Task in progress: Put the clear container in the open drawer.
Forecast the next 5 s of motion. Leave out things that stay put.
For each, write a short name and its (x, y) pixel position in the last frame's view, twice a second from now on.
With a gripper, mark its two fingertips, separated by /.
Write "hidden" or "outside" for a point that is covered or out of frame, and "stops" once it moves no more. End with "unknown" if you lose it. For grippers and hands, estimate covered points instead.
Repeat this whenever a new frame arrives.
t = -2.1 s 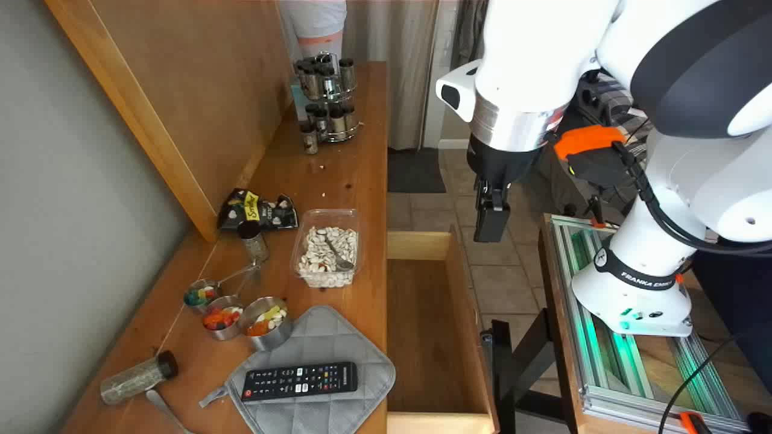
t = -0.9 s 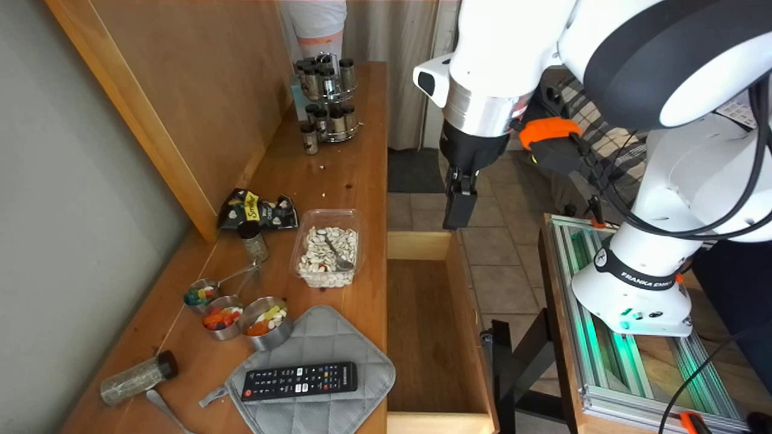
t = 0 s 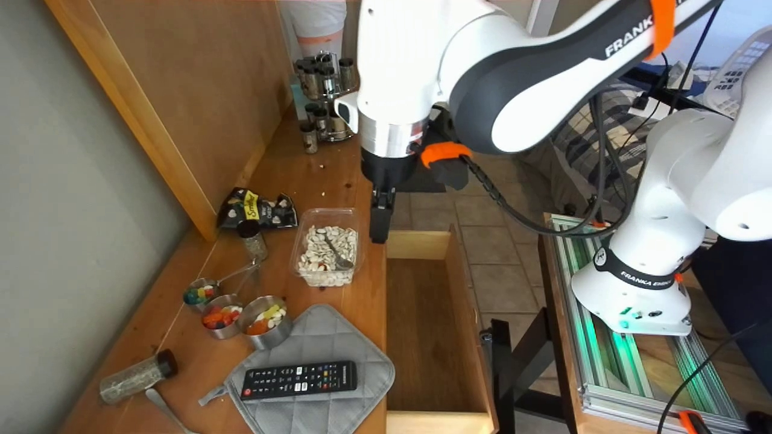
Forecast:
clear plastic container of seeds: (327, 248) (327, 248) (327, 248) (327, 248) (327, 248) (327, 248) (327, 248) (327, 248) (326, 253) (325, 259) (325, 264)
gripper: (385, 203)/(379, 240) (349, 230)/(342, 270) (338, 238)/(330, 279) (339, 237)/(331, 278) (342, 242)/(334, 282) (335, 249)/(330, 281) (324, 263)/(322, 277) (315, 271)/(313, 287) (312, 276)/(310, 294) (313, 288)/(312, 302) (321, 295)/(319, 312)

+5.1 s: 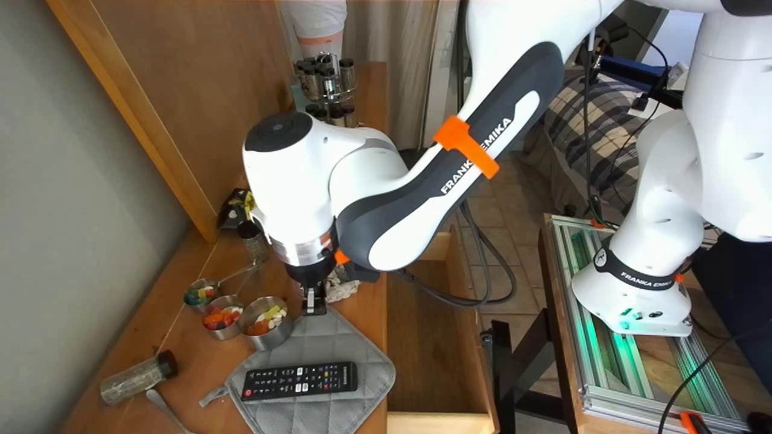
clear plastic container of seeds: (326, 265) (332, 267) (349, 261) (376, 251) (389, 247) (402, 242) (417, 242) (422, 259) (428, 282) (432, 297) (432, 299)
gripper: (322, 296)/(320, 311) (323, 301)/(323, 305) (339, 294)/(339, 298) (373, 275)/(372, 277) (383, 270)/(383, 272) (393, 266)/(393, 267) (411, 267)/(411, 269) (422, 280)/(422, 282) (422, 306)/(422, 308) (433, 320)/(433, 322) (433, 320)/(433, 322)

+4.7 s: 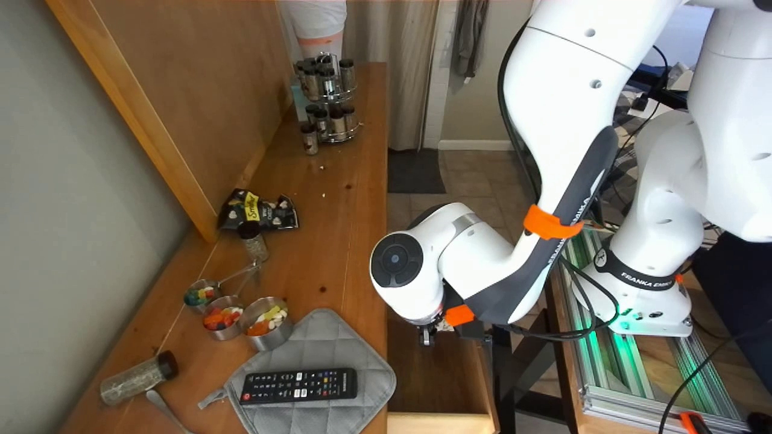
clear plastic container of seeds: (433, 299) (431, 299) (426, 302) (421, 305) (417, 307) stops
gripper: (433, 320)/(433, 322) (432, 320)/(432, 321) (425, 323)/(425, 324) (421, 332)/(420, 334) (415, 326)/(415, 327) (408, 327)/(408, 329) (412, 335)/(412, 337) (412, 336)/(412, 337) (411, 331)/(411, 341) (411, 328)/(412, 359) (416, 330)/(415, 369)

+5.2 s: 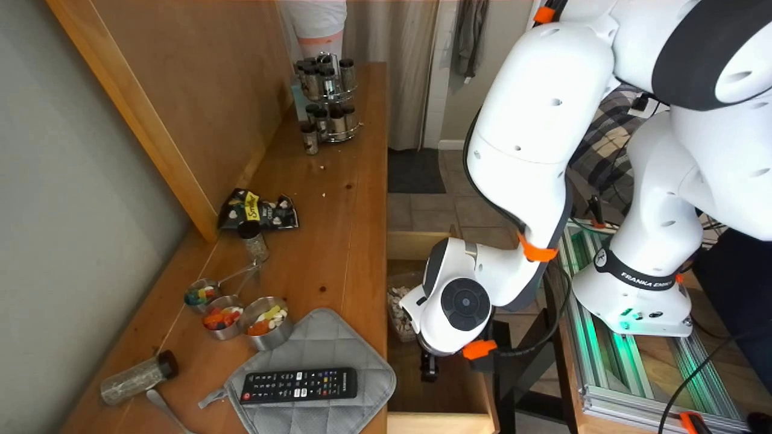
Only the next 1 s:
gripper: (424, 330)/(422, 368) (442, 307)/(438, 344) (447, 270)/(448, 301)

